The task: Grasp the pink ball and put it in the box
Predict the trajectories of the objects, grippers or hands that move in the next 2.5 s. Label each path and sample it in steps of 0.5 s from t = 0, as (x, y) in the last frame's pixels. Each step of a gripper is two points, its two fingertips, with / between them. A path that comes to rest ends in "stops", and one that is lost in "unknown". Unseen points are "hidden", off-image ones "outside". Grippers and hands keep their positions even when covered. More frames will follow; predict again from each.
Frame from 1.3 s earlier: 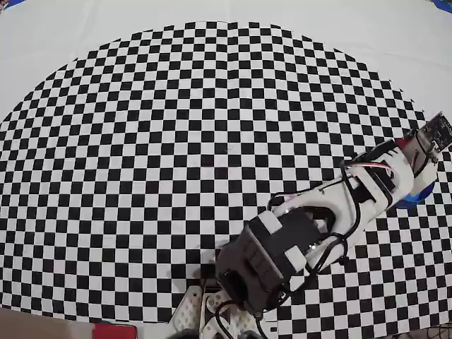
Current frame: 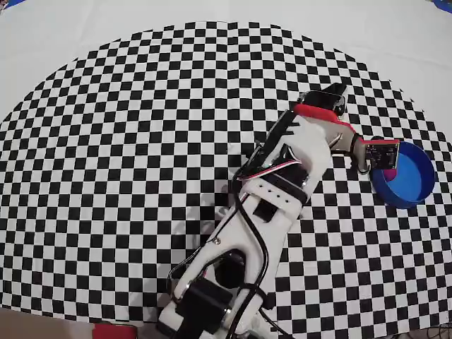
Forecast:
gripper: (354, 66)/(354, 66) (280, 83)/(280, 83) (247, 108)/(247, 108) (231, 130)/(231, 130) (224, 150)/(224, 150) (224, 151)/(223, 150)

